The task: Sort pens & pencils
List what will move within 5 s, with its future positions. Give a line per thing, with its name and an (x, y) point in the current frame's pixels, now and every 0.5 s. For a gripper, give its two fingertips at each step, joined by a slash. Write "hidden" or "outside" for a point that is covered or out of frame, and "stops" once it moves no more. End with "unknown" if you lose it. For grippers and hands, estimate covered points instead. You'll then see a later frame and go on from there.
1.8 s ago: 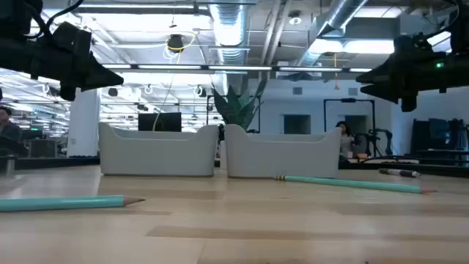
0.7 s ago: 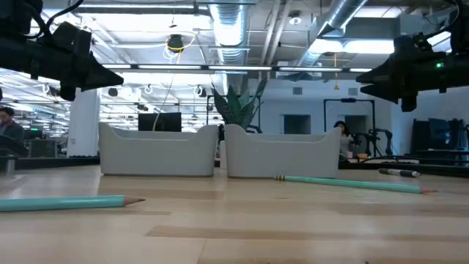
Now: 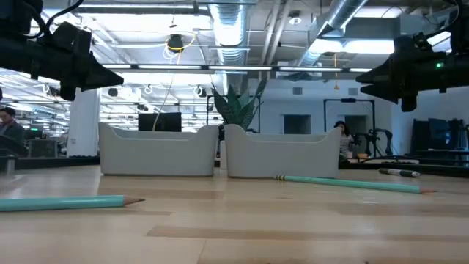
robot's right gripper: (356, 80)/(361, 90) (356, 80)/(361, 90) (356, 80)/(361, 90) (356, 80)/(361, 90) (356, 80)/(361, 90) (360, 74)/(367, 85) (378, 14)/(384, 26) (362, 17)/(373, 26) (391, 50)/(412, 52) (377, 81)/(396, 79) (372, 101)/(389, 95)

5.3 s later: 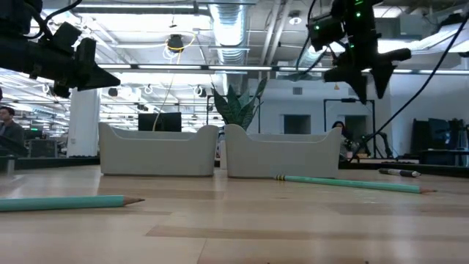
robot's right gripper: (362, 105)/(378, 99) (373, 115)/(393, 113) (385, 141)/(407, 141) (380, 163)/(402, 161) (374, 171)/(394, 170) (373, 177)/(394, 177) (369, 177)/(390, 178) (370, 177)/(390, 176) (368, 176)/(389, 174) (372, 177)/(393, 175) (369, 178)/(387, 177)

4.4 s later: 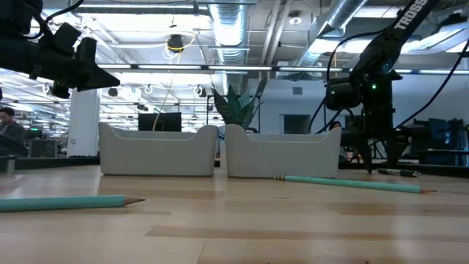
white marker with black cap: (399, 173) (395, 173) (392, 173) (379, 166) (353, 150) (323, 127) (291, 102) (283, 109) hidden hidden hidden
robot's right gripper: (371, 177)/(393, 175) (369, 178)/(389, 177) (372, 178)/(381, 178) (372, 177)/(380, 177) (342, 158)/(349, 159) (301, 121)/(307, 123) (266, 83)/(270, 87) (251, 124)/(254, 126) (253, 145)/(257, 148) (250, 140)/(256, 144) (224, 83)/(229, 90)

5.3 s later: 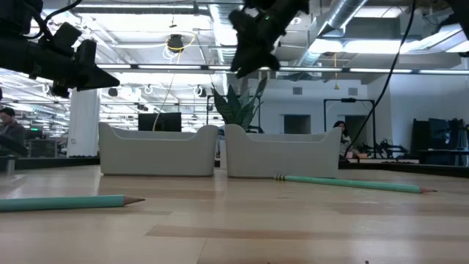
robot's left gripper: (120, 83)/(120, 83) (120, 82)/(120, 82) (119, 83)/(119, 83) (120, 83)/(120, 83) (121, 77)/(121, 77) (117, 17)/(117, 17) (117, 33)/(117, 23) (116, 34)/(117, 22) (115, 47)/(117, 36) (119, 23)/(117, 11) (108, 44)/(106, 32)
robot's right gripper: (232, 69)/(238, 75) (273, 32)/(278, 39) (305, 14)/(308, 22) (339, 13)/(341, 25) (353, 49)/(356, 61) (343, 51)/(347, 58) (361, 64)/(367, 69) (368, 74)/(372, 85) (371, 83)/(374, 95) (368, 83)/(371, 95) (363, 86)/(367, 97)

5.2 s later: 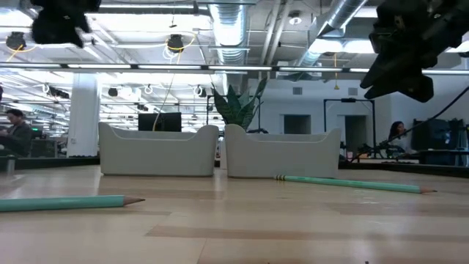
robot's left gripper: (80, 47)/(84, 34) (18, 77)/(35, 73) outside/(15, 85) outside outside outside outside outside outside outside outside
robot's right gripper: (361, 87)/(365, 98) (354, 91)/(359, 101) (348, 97)/(354, 104) (345, 97)/(349, 103) (339, 90)/(342, 95) (339, 90)/(342, 95) (337, 88)/(341, 93) stops

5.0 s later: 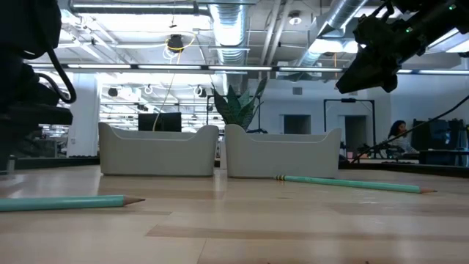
dark pen: (1, 173) (1, 173) (1, 174) (3, 175) (4, 175) (3, 175) (3, 175) (3, 175) (37, 156) (111, 103) (180, 10)
robot's left gripper: outside outside outside outside outside outside outside outside (38, 165)/(46, 164) (138, 98)/(142, 94) (200, 8)/(201, 2)
robot's right gripper: (336, 86)/(339, 92) (336, 86)/(339, 92) (336, 86)/(339, 92) (336, 86)/(339, 92) (336, 86)/(339, 92) (336, 86)/(339, 92) (336, 86)/(339, 92) (336, 86)/(339, 92) (336, 86)/(339, 92) (336, 86)/(339, 92) (323, 63)/(326, 71)

